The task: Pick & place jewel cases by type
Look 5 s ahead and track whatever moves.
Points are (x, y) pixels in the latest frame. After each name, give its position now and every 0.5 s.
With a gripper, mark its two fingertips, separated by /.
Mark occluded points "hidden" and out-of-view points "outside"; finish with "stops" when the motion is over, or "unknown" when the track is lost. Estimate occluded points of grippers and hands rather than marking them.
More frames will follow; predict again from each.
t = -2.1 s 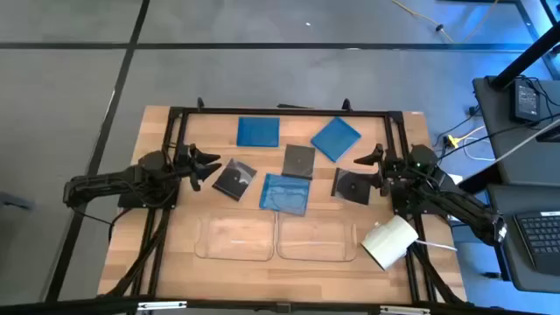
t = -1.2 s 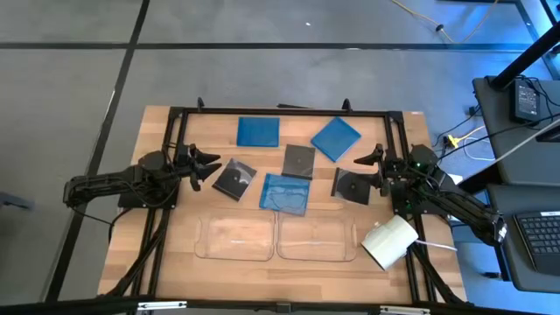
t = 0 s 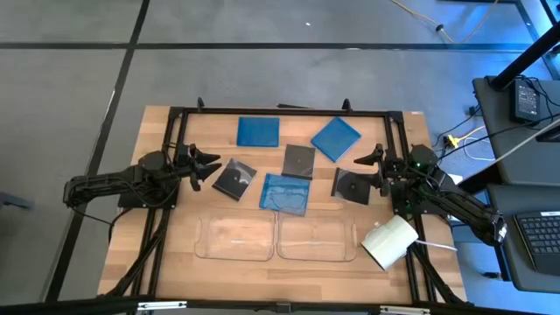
robot's left gripper: (221, 157)/(222, 165) (221, 157)/(222, 165) (221, 157)/(222, 165) (221, 157)/(222, 165) (221, 157)/(222, 164) (220, 155)/(222, 162) (220, 153)/(221, 161) (221, 152)/(224, 160) (221, 153)/(226, 162) (211, 167)/(216, 175) (209, 174)/(213, 183)
robot's right gripper: (355, 174)/(353, 162) (355, 174)/(353, 162) (355, 174)/(353, 162) (355, 174)/(353, 161) (354, 174)/(353, 161) (354, 174)/(353, 161) (354, 163)/(356, 150) (357, 151)/(362, 138) (348, 145)/(352, 132) (312, 142)/(313, 126) (274, 160)/(270, 145)

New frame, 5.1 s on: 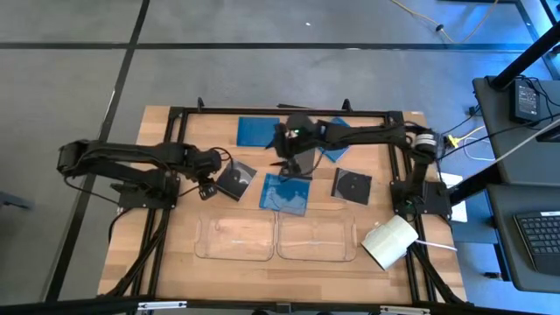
black jewel case: (235, 179) (235, 179) (237, 178) (239, 178) (242, 173) stops
robot's left gripper: (209, 175)/(212, 184) (205, 180)/(209, 188) (205, 181)/(208, 190) (217, 180)/(220, 189) (222, 173)/(224, 183) (229, 167)/(232, 176) (229, 170)/(231, 179) (217, 172)/(221, 181) (219, 175)/(221, 184) (226, 176)/(228, 185) (227, 174)/(229, 182)
robot's right gripper: (270, 164)/(265, 150) (260, 180)/(254, 167) (256, 177)/(253, 164) (259, 170)/(257, 156) (263, 169)/(261, 156) (265, 166)/(263, 153) (266, 170)/(264, 157) stops

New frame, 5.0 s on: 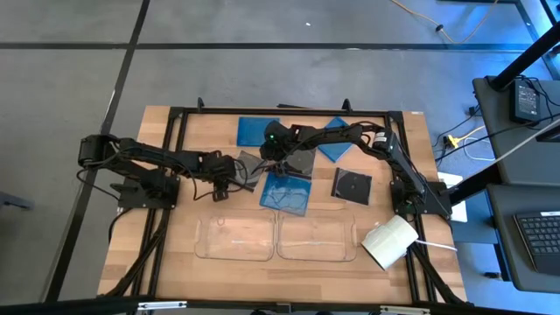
black jewel case: (246, 171) (246, 171) (246, 170) (247, 169) (247, 170) (246, 170) (248, 169) (250, 168) (251, 167) (253, 165) (254, 163)
robot's left gripper: (227, 174)/(229, 182) (228, 174)/(229, 182) (228, 170)/(229, 179) (227, 169)/(229, 178) (227, 173)/(231, 181) (227, 176)/(232, 181) (228, 176)/(232, 180) (230, 173)/(234, 177) (231, 169)/(235, 173) (233, 169)/(237, 172) (238, 156)/(241, 161)

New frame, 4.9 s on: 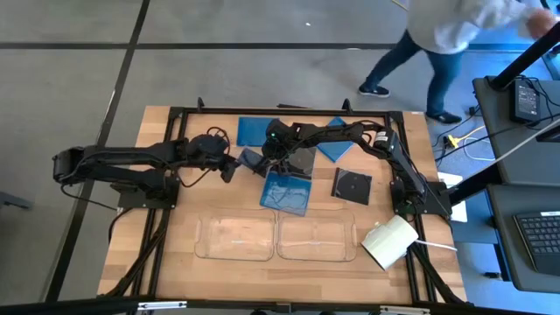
black jewel case: (255, 163) (253, 164) (252, 166) (248, 171) (240, 181) (235, 186) stops
robot's left gripper: (237, 159)/(240, 163) (236, 155)/(241, 160) (240, 149)/(244, 153) (238, 146)/(243, 151) (235, 156)/(239, 162) (224, 172)/(226, 177) (223, 159)/(227, 163) (223, 158)/(228, 165) (225, 181)/(229, 194) (223, 174)/(232, 185) (221, 184)/(230, 194)
robot's right gripper: (268, 175)/(264, 163) (267, 173)/(264, 161) (266, 175)/(263, 163) (265, 181)/(261, 169) (259, 182)/(256, 175) (259, 177)/(257, 170) (253, 174)/(250, 167) (250, 173)/(249, 166) (249, 179)/(247, 172) stops

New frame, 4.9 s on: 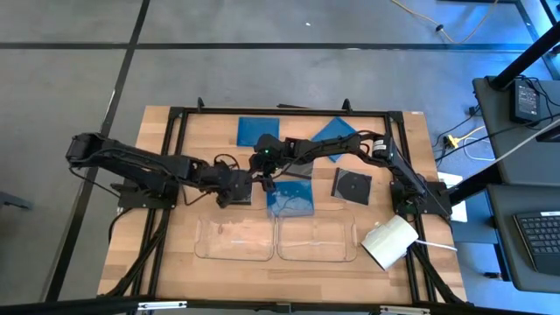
black jewel case: (235, 186) (235, 186) (235, 186) (236, 185) (239, 179) (243, 175) (242, 172) stops
clear plastic tray: (235, 235) (235, 236) (235, 238) (235, 232) (234, 227) (233, 228) stops
robot's left gripper: (222, 183)/(230, 193) (216, 192)/(226, 201) (216, 196)/(226, 205) (218, 191)/(228, 201) (224, 189)/(233, 199) (226, 185)/(235, 195) (225, 181)/(234, 190) (225, 181)/(235, 189) (224, 181)/(234, 188) (222, 173)/(233, 180) (225, 164)/(230, 176)

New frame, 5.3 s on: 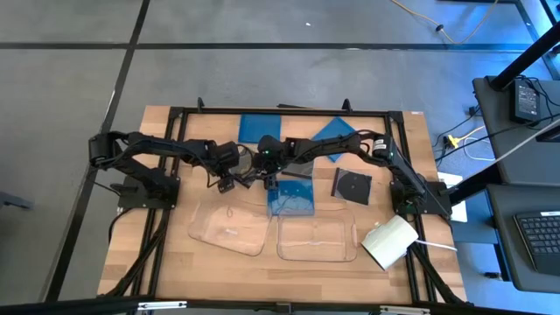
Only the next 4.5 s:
robot's left gripper: (226, 170)/(231, 182) (227, 168)/(231, 180) (230, 166)/(234, 179) (231, 164)/(232, 177) (230, 165)/(231, 178) (230, 165)/(231, 178) (230, 165)/(231, 178) (230, 165)/(231, 178) (230, 165)/(231, 178) (235, 163)/(232, 177)
robot's right gripper: (257, 178)/(256, 171) (257, 166)/(257, 159) (269, 159)/(269, 152) (269, 157)/(269, 150) (270, 159)/(270, 151) (270, 160)/(270, 152) (272, 163)/(271, 156) (273, 164)/(273, 157) (274, 169)/(273, 162) (274, 170)/(274, 163)

